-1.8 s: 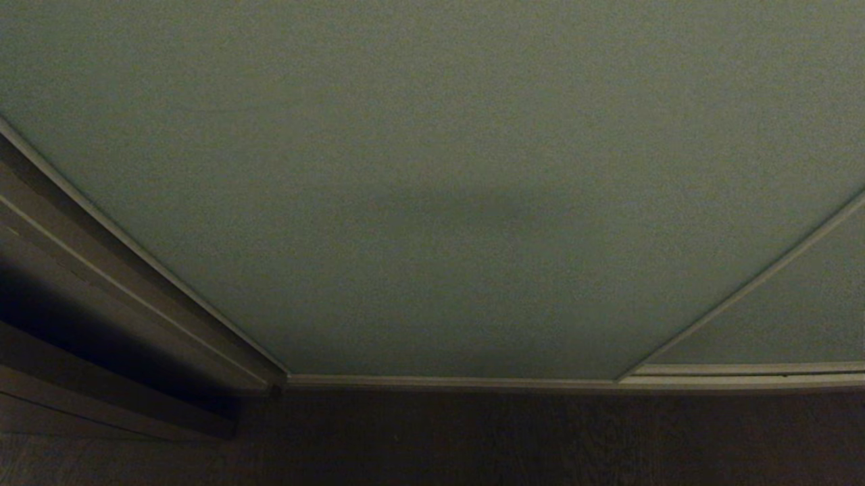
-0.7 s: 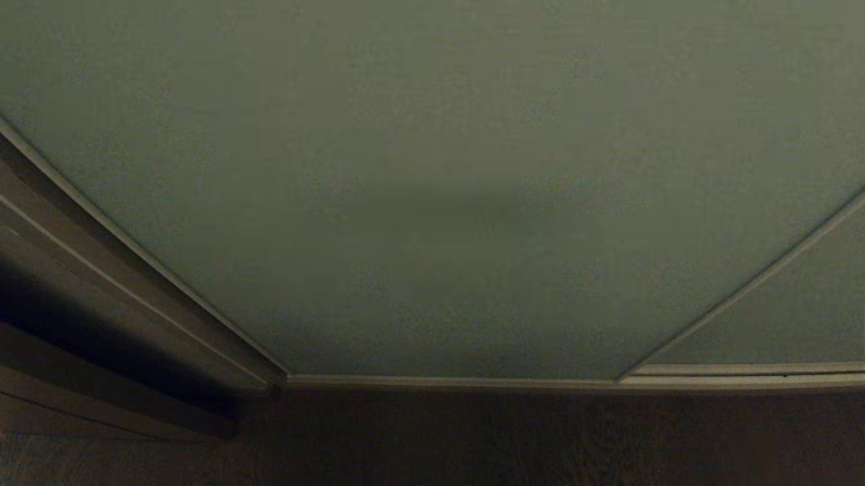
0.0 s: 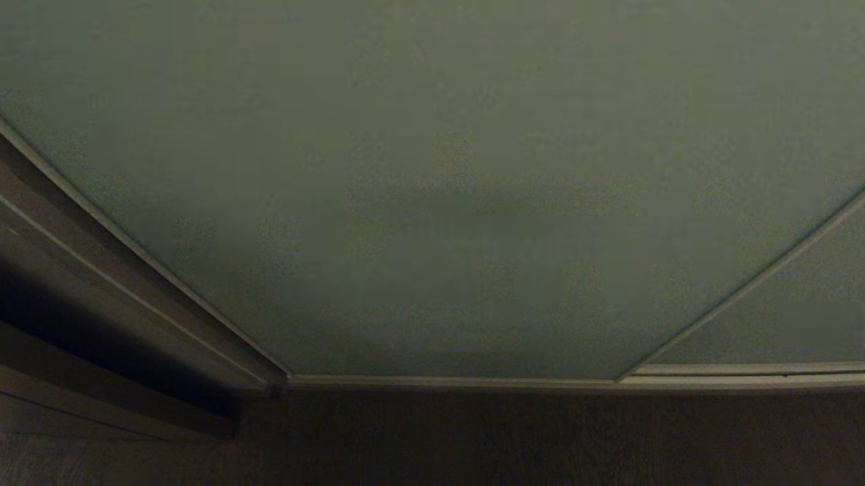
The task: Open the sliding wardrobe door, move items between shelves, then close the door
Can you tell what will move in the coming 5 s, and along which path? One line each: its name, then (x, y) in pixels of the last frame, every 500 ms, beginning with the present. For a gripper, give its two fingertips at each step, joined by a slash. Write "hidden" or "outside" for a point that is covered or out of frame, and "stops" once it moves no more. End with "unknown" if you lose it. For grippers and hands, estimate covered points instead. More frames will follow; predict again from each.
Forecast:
pale green sliding wardrobe door: (441, 169) (441, 169) (441, 169) (441, 169) (441, 169) (441, 169) (446, 169) (471, 169) (507, 169) (537, 171) (554, 173)
robot's left gripper: outside outside outside outside outside outside outside outside outside outside (4, 1)/(5, 1)

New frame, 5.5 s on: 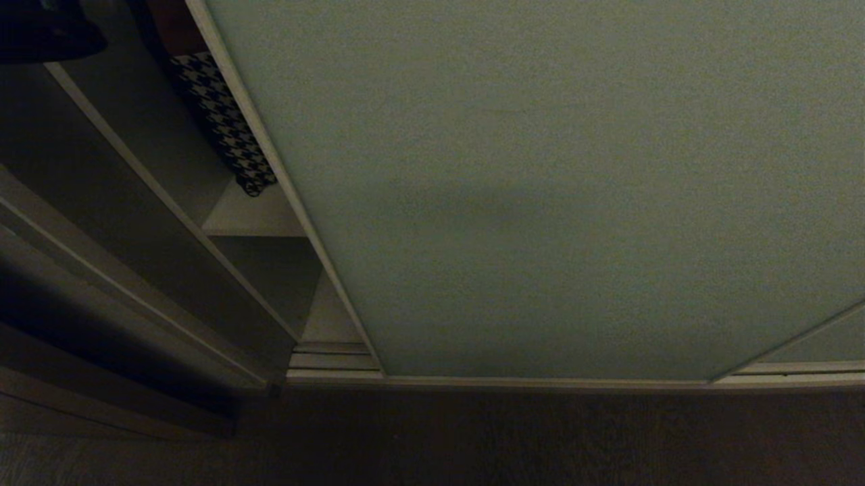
pale green sliding wardrobe door: (569, 174) (572, 174) (576, 175) (606, 179) (652, 186) (693, 194) (727, 209) (750, 233) (763, 256) (770, 273) (776, 289)
robot's left gripper: (108, 7)/(110, 7) (161, 4)/(163, 4) (209, 0)/(211, 0) outside outside outside outside (34, 61)/(36, 61) outside outside outside

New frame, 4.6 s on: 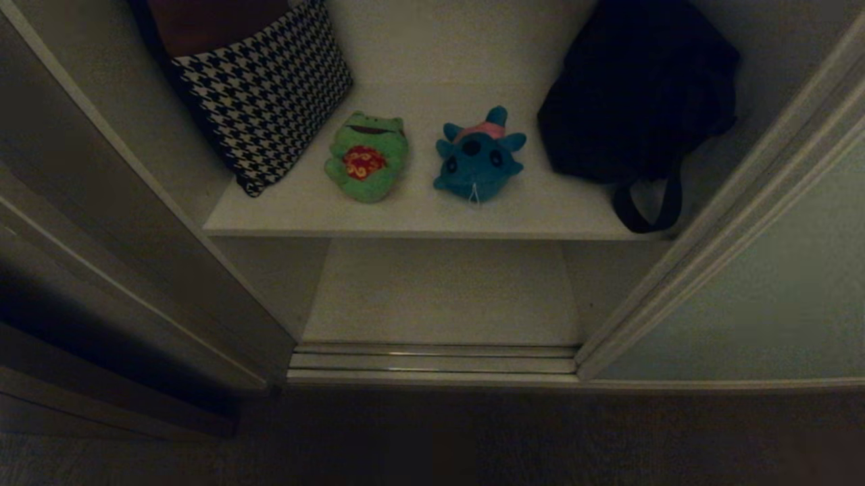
pale green sliding wardrobe door: (772, 277) (777, 290) stops

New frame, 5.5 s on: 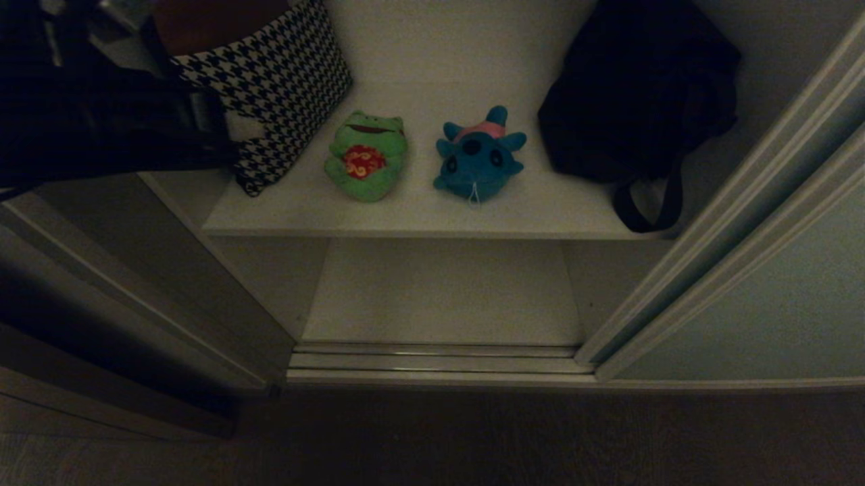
green frog plush toy: (366, 157) (366, 157) (366, 157) (367, 154) (363, 147) (361, 137) (361, 106) (318, 168) (271, 321) (243, 411) (189, 385)
robot's left gripper: (255, 130)/(256, 130) (316, 150)/(349, 149) (321, 162)/(369, 161) (328, 162)/(380, 161) (335, 157)/(379, 155) (351, 148)/(365, 147) (348, 114)/(365, 113) (279, 159)/(301, 159) (210, 357)/(233, 358) (222, 417)/(244, 417) (156, 392)/(180, 393)

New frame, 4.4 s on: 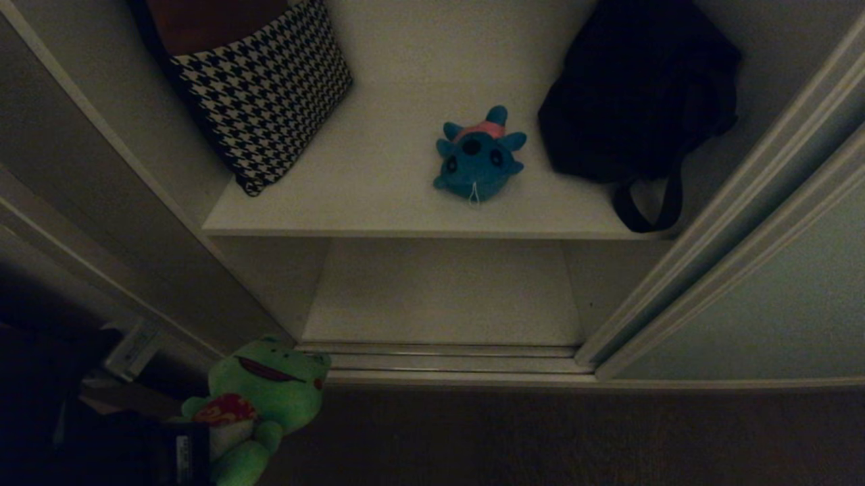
green frog plush toy: (254, 416) (200, 390) (196, 365) (212, 354) (222, 348) (228, 357) (262, 375) (320, 371) (363, 363) (379, 349) (380, 322)
robot's left gripper: (219, 423)/(241, 423) (163, 390)/(187, 391) (162, 372)/(186, 372) (192, 352)/(215, 352) (192, 351)/(215, 351) (195, 347)/(219, 347) (228, 378)/(250, 379) (296, 375)/(315, 376) (353, 355)/(368, 357) (364, 356)/(378, 357) (369, 323)/(381, 324)

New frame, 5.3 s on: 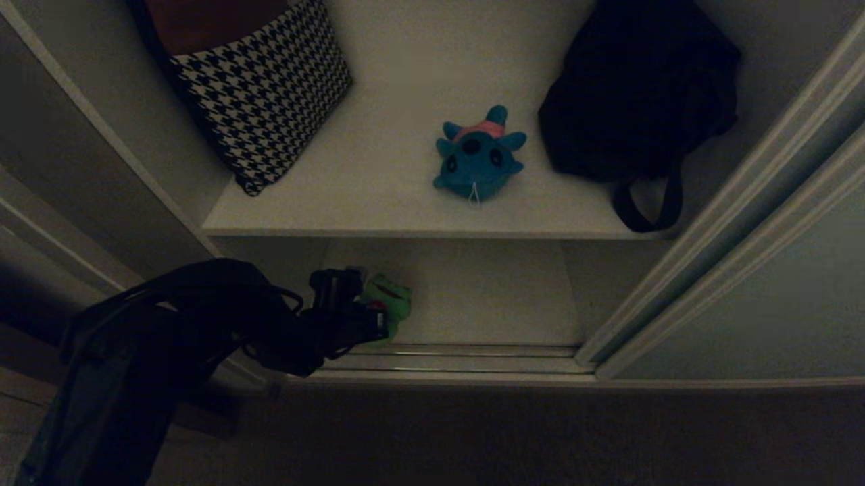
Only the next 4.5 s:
green frog plush toy: (381, 308) (378, 291) (382, 279) (375, 284) (359, 305) stops
robot's left gripper: (367, 314)/(378, 315) (364, 295)/(375, 296) (368, 283)/(378, 285) (358, 288)/(376, 292) (352, 290)/(381, 296) (348, 289)/(372, 293) (350, 317)/(350, 317) (297, 308)/(298, 309) (189, 242)/(190, 242) outside

